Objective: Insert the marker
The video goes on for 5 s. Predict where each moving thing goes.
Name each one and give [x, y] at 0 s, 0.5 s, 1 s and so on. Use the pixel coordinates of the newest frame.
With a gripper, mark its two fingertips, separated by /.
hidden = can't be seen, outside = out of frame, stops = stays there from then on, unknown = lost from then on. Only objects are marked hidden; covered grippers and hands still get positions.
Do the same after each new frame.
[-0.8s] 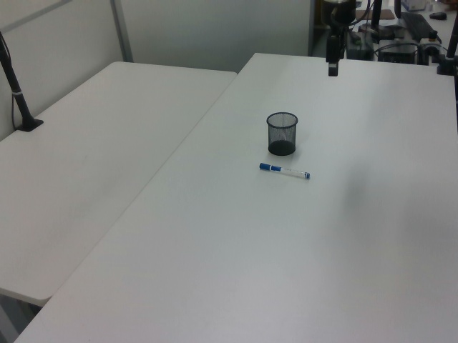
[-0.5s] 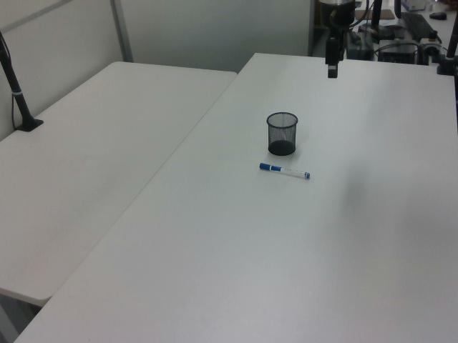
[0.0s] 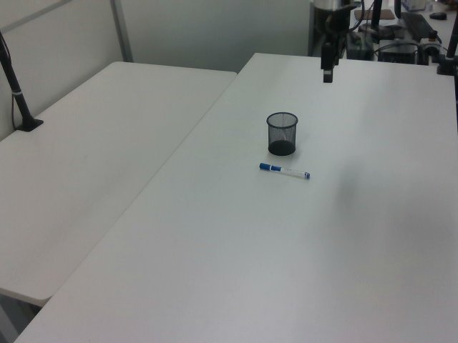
blue and white marker: [284, 171] [284, 171] [284, 171] [284, 171] [281, 174] [274, 157] [269, 132] [270, 93] [275, 96] [279, 121] [280, 127]
gripper: [334, 66]/[328, 82] [304, 105]/[298, 122] [287, 142]/[278, 160] [277, 163]/[268, 177] [267, 169]/[263, 175] [259, 161]/[256, 164] [256, 119]/[252, 122] [260, 81]/[256, 83] [264, 84]/[261, 86] [265, 98]/[260, 101] [268, 93]/[251, 105]

